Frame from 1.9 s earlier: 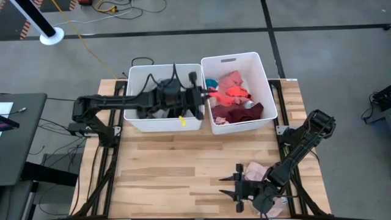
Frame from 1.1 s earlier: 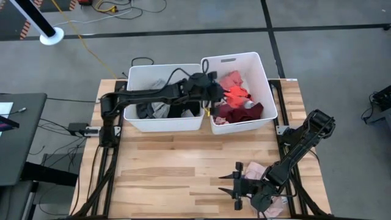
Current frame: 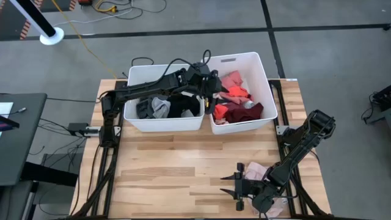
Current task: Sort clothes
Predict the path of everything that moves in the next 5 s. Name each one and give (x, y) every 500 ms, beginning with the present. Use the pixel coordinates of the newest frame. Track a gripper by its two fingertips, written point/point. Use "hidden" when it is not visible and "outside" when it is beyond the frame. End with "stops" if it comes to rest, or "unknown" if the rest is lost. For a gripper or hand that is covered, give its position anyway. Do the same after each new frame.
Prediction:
blue sock: hidden (241, 183) (241, 183) (240, 182) (238, 180) (237, 179) (222, 178) (212, 176) (208, 176) (205, 175) (204, 174)
pale pink garment with tag: (264, 189) (264, 189) (264, 189) (263, 189) (261, 190) (260, 190) (244, 183) (237, 182) stops
robot's left gripper: (229, 94)/(228, 102) (223, 117)/(220, 126) (208, 147)/(202, 155) (198, 167)/(191, 173) (198, 173)/(192, 179) (200, 175)/(195, 182) (203, 174)/(198, 181) (200, 174)/(194, 181) (202, 168)/(197, 177) (207, 175)/(201, 184) (207, 175)/(206, 176)
robot's right gripper: (220, 189)/(220, 179) (228, 185)/(229, 176) (239, 190)/(240, 181) (241, 184)/(242, 177) (240, 185)/(242, 176) (237, 179)/(238, 177) (222, 178)/(222, 178) (211, 176)/(211, 176) (207, 176)/(207, 176) (203, 174)/(203, 173) (202, 170)/(202, 170)

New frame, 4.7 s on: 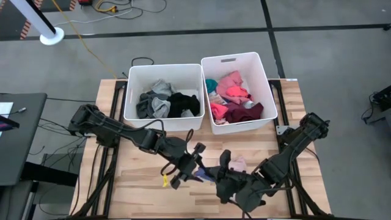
blue sock: (205, 174) (203, 169) (201, 144) (207, 109) (215, 93) (226, 90) (223, 93) (221, 98) stops
robot's left gripper: (208, 175)/(202, 182) (207, 172)/(207, 172) (205, 144)/(205, 145) (212, 106)/(212, 106) (219, 91)/(219, 92) (229, 91)/(229, 91) (224, 91)/(224, 92) (219, 93)/(219, 101) (221, 91)/(221, 100) (219, 122)/(213, 132) (205, 161)/(197, 169)
robot's right gripper: (202, 170)/(202, 170) (204, 170)/(204, 169) (216, 169)/(218, 160) (223, 178)/(225, 168) (222, 184)/(224, 175) (223, 187)/(225, 178) (223, 188)/(225, 179) (222, 188)/(224, 179) (222, 188)/(224, 179) (224, 190)/(226, 181) (228, 195)/(230, 186)

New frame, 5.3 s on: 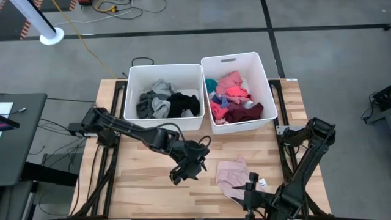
pale pink garment with tag: (236, 182) (236, 181) (235, 181) (233, 180) (231, 179) (228, 178) (226, 177) (225, 175) (198, 165) (194, 155) (188, 150)
robot's left gripper: (206, 171)/(197, 179) (205, 173)/(198, 181) (204, 174)/(197, 182) (204, 174)/(196, 182) (206, 174)/(199, 182) (214, 171)/(207, 181) (223, 166)/(218, 177) (216, 171)/(216, 171) (203, 158)/(203, 158) (194, 143)/(194, 143) (192, 138)/(192, 138)
robot's right gripper: (230, 197)/(232, 188) (240, 196)/(242, 187) (242, 189)/(244, 181) (238, 183)/(238, 181) (230, 180)/(230, 180) (219, 176)/(219, 176) (215, 172)/(215, 172) (218, 175)/(218, 174) (225, 179)/(226, 171) (214, 170)/(218, 158) (197, 159)/(201, 147)

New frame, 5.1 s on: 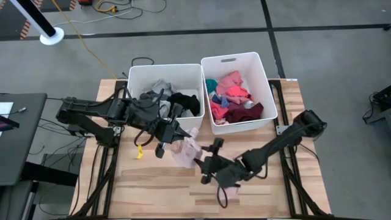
pale pink garment with tag: (186, 149) (181, 147) (186, 133) (211, 115) (220, 92) (234, 78) (232, 94) (232, 95) stops
robot's left gripper: (192, 138)/(192, 138) (190, 138)/(190, 138) (183, 122)/(183, 124) (178, 118)/(177, 128) (177, 136)/(173, 146) (177, 146)/(172, 155) (180, 149)/(175, 158) (183, 155)/(178, 164) (185, 157)/(180, 166) (187, 157)/(183, 166) (188, 157)/(183, 166)
robot's right gripper: (193, 157)/(197, 146) (185, 146)/(185, 146) (195, 124)/(195, 124) (215, 94)/(215, 94) (236, 64)/(236, 64) (251, 54)/(251, 54) (240, 83)/(240, 83) (239, 98)/(239, 98) (239, 105)/(240, 104) (239, 110)/(239, 109) (228, 104)/(230, 102)

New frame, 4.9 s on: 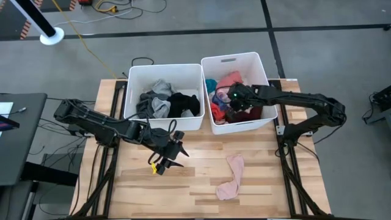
pink sock: (232, 179) (232, 179) (232, 179) (232, 179) (232, 179) (232, 179) (231, 179) (231, 180) (227, 170) (212, 159) (203, 154)
robot's left gripper: (188, 157)/(183, 166) (187, 160)/(182, 169) (190, 172)/(184, 180) (203, 185)/(197, 192) (213, 190)/(207, 197) (219, 189)/(214, 197) (220, 191)/(215, 198) (217, 194)/(217, 194) (211, 178)/(211, 178) (205, 157)/(205, 157) (197, 143)/(197, 143)
robot's right gripper: (230, 105)/(231, 103) (224, 104)/(227, 99) (221, 118)/(222, 110) (236, 154)/(235, 144) (244, 168)/(244, 158) (244, 179)/(243, 170) (241, 182)/(241, 173) (239, 182)/(239, 174) (235, 181)/(235, 172) (224, 176)/(225, 167) (206, 161)/(208, 151)

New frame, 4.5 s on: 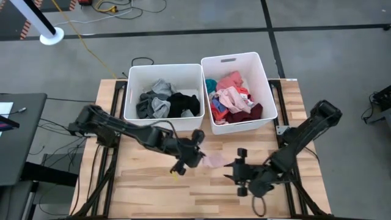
pink sock: (212, 159) (203, 154) (195, 149) (192, 147) (190, 145) (191, 142) (200, 126) (215, 102) (230, 87) (243, 81) (246, 94)
robot's left gripper: (205, 157)/(205, 157) (197, 143)/(197, 143) (194, 140)/(194, 140) (193, 140)/(193, 140) (188, 136)/(188, 136) (173, 127)/(171, 132) (166, 134)/(164, 141) (165, 150)/(162, 157) (163, 161)/(161, 167) stops
robot's right gripper: (224, 176)/(225, 167) (206, 161)/(208, 151) (193, 158)/(194, 146) (191, 154)/(193, 148) (190, 148)/(190, 147) (187, 144)/(187, 144) (198, 130)/(198, 130) (213, 105)/(213, 105) (229, 82)/(229, 82) (241, 75)/(241, 75) (245, 84)/(245, 84)

